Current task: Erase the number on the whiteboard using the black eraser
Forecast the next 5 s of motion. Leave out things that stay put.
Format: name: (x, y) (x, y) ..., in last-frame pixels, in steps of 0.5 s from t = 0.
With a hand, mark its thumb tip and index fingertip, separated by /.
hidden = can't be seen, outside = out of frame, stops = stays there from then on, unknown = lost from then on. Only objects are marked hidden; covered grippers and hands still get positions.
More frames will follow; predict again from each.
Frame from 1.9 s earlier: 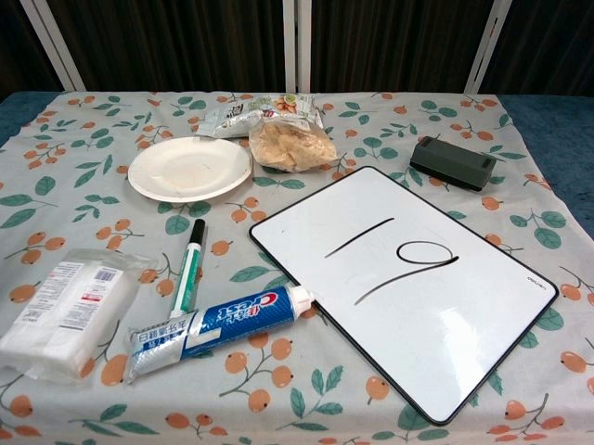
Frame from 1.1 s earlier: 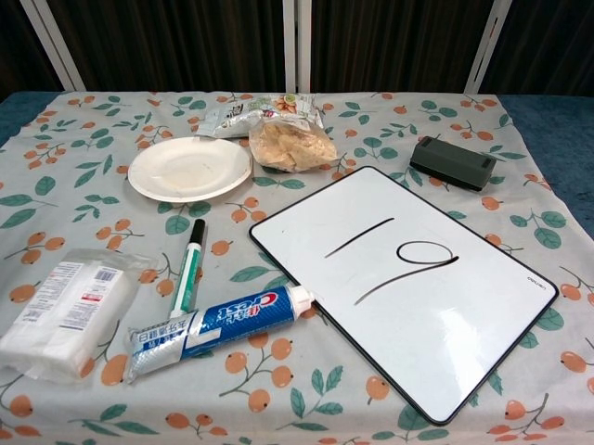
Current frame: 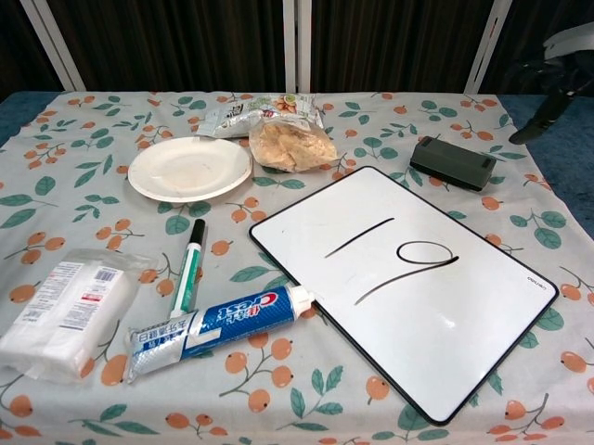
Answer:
black eraser: (452, 163) (452, 163) (452, 163) (452, 164) (451, 164) (452, 164) (459, 154) (438, 112) (428, 142) (401, 197) (367, 205)
five-fingered robot hand: (512, 140)/(509, 76) (467, 159)/(468, 98) (457, 173)/(458, 120) (449, 180)/(449, 138) (445, 180)/(444, 145) (448, 178)/(447, 144) (455, 168)/(454, 136) (438, 124)/(430, 88) (438, 154)/(409, 123) (417, 211)/(378, 184) (380, 218)/(345, 192)

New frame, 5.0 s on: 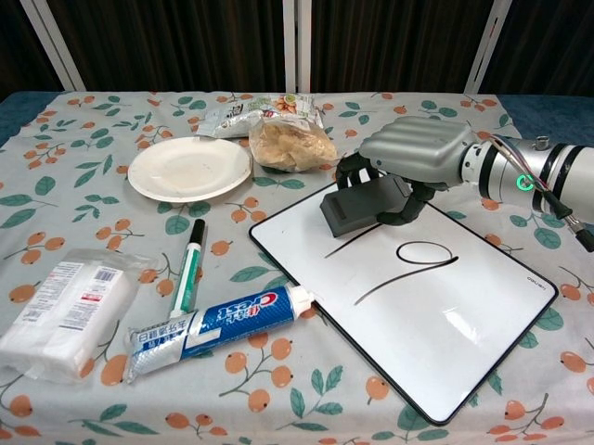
black eraser: (366, 205) (381, 230) (458, 292) (431, 249) (359, 204) (335, 222) (392, 281) (412, 302) (369, 263) (341, 181) (453, 97)
five-fingered robot hand: (379, 218)/(343, 192) (395, 244)/(356, 216) (477, 308)/(423, 276) (445, 266)/(401, 235) (373, 220)/(339, 190) (350, 238)/(312, 208) (412, 295)/(360, 267) (433, 315)/(378, 287) (386, 279)/(340, 248) (354, 198)/(321, 162) (461, 121)/(426, 74)

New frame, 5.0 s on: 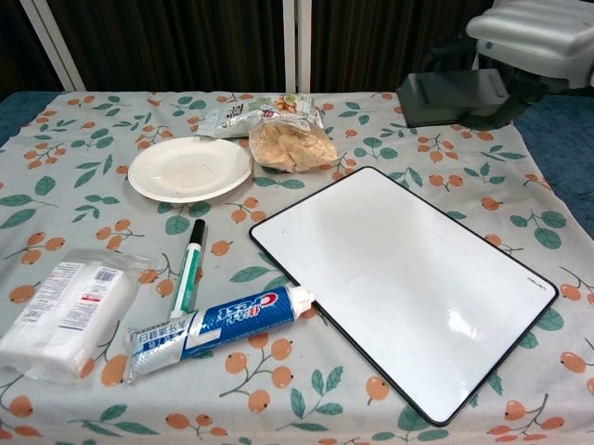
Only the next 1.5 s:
black eraser: (453, 97) (528, 158) (547, 189) (546, 201)
five-fingered robot hand: (461, 121)/(426, 74) (541, 178)/(504, 136) (561, 207)/(523, 159) (560, 218)/(522, 163)

